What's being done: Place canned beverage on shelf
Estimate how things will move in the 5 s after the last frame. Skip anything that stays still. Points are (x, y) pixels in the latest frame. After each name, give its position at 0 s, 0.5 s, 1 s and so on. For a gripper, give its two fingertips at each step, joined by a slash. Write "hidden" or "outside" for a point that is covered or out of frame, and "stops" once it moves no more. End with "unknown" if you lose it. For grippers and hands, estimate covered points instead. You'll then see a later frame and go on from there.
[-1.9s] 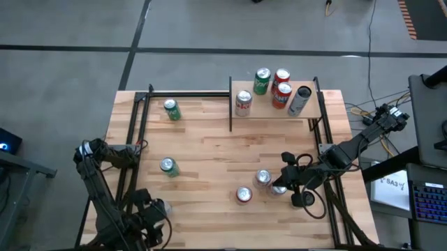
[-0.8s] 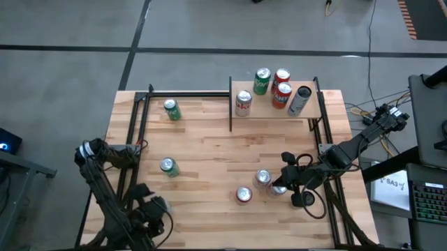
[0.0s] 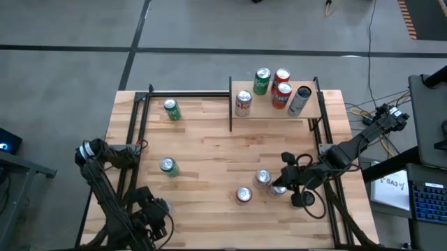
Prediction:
tall silver can with black top: (161, 208) (192, 196) (211, 183) (224, 169) (232, 162) (239, 159) (239, 158) (240, 157) (244, 153) (254, 144) (274, 127)
robot's left gripper: (160, 200)/(164, 212) (191, 193)/(194, 207) (209, 175)/(208, 188) (223, 161)/(223, 174) (231, 152)/(231, 165) (239, 150)/(239, 163) (239, 149)/(240, 162) (241, 149)/(241, 162) (241, 147)/(241, 164) (240, 147)/(239, 165) (231, 146)/(231, 163)
robot's right gripper: (273, 186)/(273, 186) (268, 189)/(268, 189) (261, 178)/(261, 178) (257, 168)/(257, 168) (252, 170)/(253, 157) (245, 167)/(246, 152) (238, 161)/(239, 147) (235, 162)/(236, 145) (234, 159)/(235, 147) (246, 151)/(247, 139) (265, 132)/(270, 122)

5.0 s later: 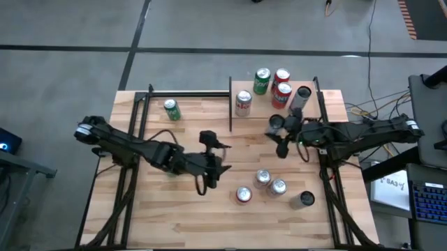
tall silver can with black top: (274, 127) (289, 121) (290, 126) (273, 136) (258, 144) (250, 149) (244, 152) (243, 151) (242, 150) (242, 149) hidden
robot's left gripper: (231, 146)/(231, 163) (214, 134)/(218, 153) (208, 135)/(213, 153) (225, 144)/(228, 162) (236, 144)/(239, 162) (238, 146)/(242, 163) (239, 147)/(243, 163) (239, 148)/(242, 160) (237, 145)/(240, 158) stops
robot's right gripper: (265, 132)/(270, 122) (280, 126)/(287, 119) (288, 124)/(295, 118) (262, 147)/(263, 135) (246, 153)/(246, 140) (238, 159)/(238, 146) (235, 158)/(235, 145) (235, 160)/(235, 143) (242, 157)/(242, 139) (240, 155)/(240, 137) (238, 152)/(239, 139)

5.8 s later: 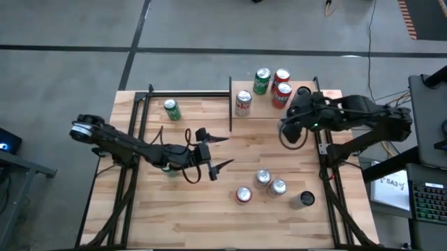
tall silver can with black top: hidden hidden (299, 113) (298, 111) (297, 107) (297, 105) stops
tall silver can with black top: (299, 101) (299, 101) (299, 101) (299, 101) (298, 100) (298, 97) (298, 94) (297, 91) stops
robot's right gripper: (282, 119)/(290, 110) (294, 115)/(303, 107) (296, 117)/(305, 110) (294, 114)/(303, 108) (292, 111)/(302, 106) (293, 107)/(303, 102) (293, 103)/(303, 98) (294, 99)/(304, 95) (294, 96)/(304, 93) stops

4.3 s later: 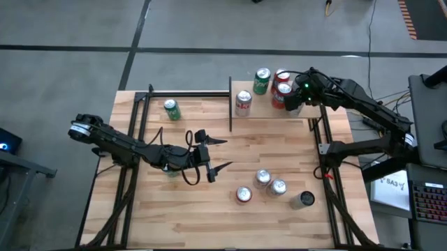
robot's left gripper: (227, 142)/(232, 161) (227, 142)/(232, 161) (227, 142)/(232, 161) (227, 142)/(232, 161) (227, 142)/(232, 161) (227, 142)/(232, 161) (227, 142)/(232, 161) (226, 130)/(232, 148) (213, 126)/(215, 132) (202, 132)/(202, 133) (202, 133)/(202, 133)
robot's right gripper: (291, 96)/(301, 92) (290, 96)/(303, 91) (293, 91)/(306, 87) (294, 84)/(307, 79) (295, 92)/(299, 91) (297, 90)/(298, 90) (298, 93)/(298, 93) (298, 96)/(298, 96) (288, 113)/(288, 113) (283, 113)/(283, 113) (282, 111)/(282, 110)

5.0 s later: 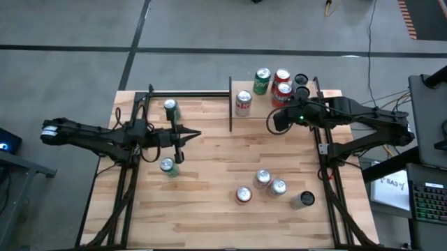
robot's right gripper: (282, 111)/(282, 110) (295, 105)/(295, 105) (302, 102)/(303, 102) (296, 102)/(296, 102) (299, 102)/(299, 102) (303, 96)/(303, 96) (294, 88)/(294, 88) (298, 88)/(298, 88) (296, 89)/(297, 89) (297, 92)/(298, 92) (296, 93)/(297, 93)

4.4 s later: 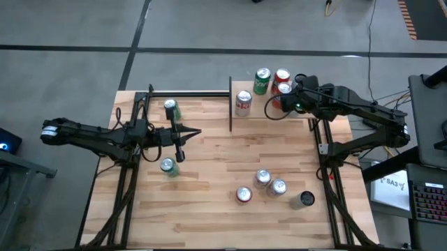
robot's right gripper: (298, 91)/(298, 91) (296, 93)/(297, 93) (291, 88)/(292, 88) (282, 90)/(283, 90) (289, 91)/(289, 91) (291, 91)/(291, 91) (291, 91)/(291, 91) (284, 103)/(284, 103) (298, 104)/(298, 104) (301, 99)/(301, 99) (301, 99)/(301, 99)

